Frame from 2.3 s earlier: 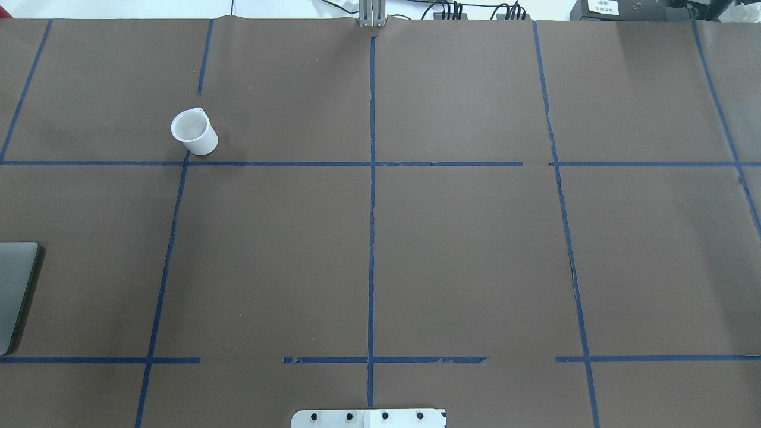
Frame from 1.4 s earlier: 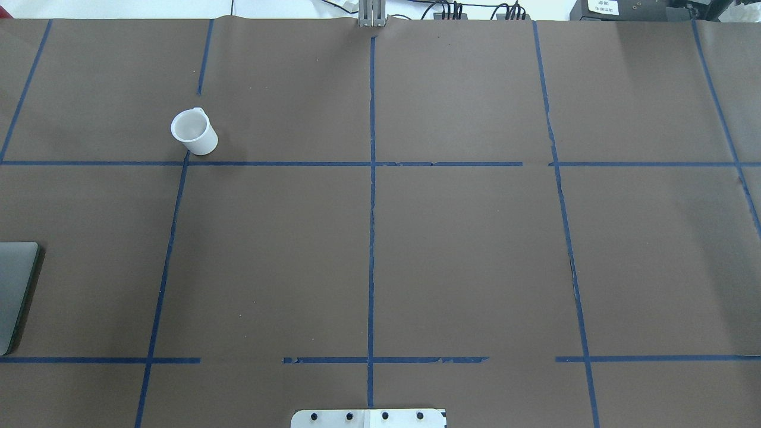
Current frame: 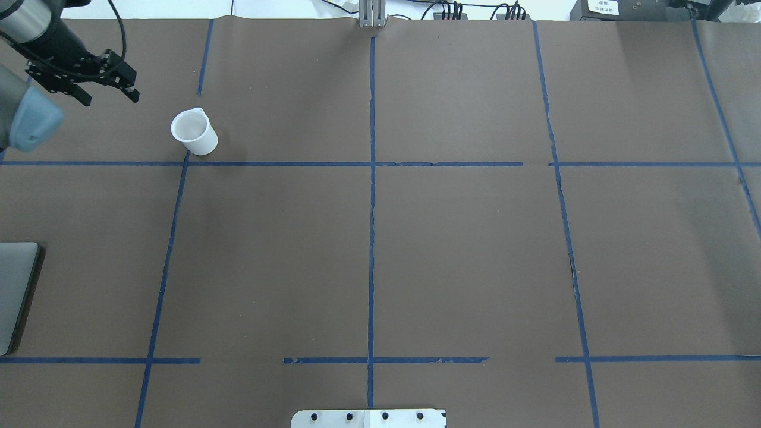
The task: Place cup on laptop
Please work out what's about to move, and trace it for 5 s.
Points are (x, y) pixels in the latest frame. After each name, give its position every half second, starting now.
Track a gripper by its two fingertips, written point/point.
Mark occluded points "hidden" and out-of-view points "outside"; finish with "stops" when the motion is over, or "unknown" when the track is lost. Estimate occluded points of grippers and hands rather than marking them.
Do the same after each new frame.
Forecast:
white cup: (195, 131) (195, 131) (195, 131) (194, 131) (182, 133) (138, 139) (40, 195) hidden hidden hidden hidden
robot's left gripper: (93, 104)/(136, 100) (152, 103)/(192, 97) (178, 117)/(214, 112) (190, 126)/(214, 124) (196, 122)/(202, 121) (150, 128)/(157, 128) (55, 184)/(62, 184) outside outside outside outside

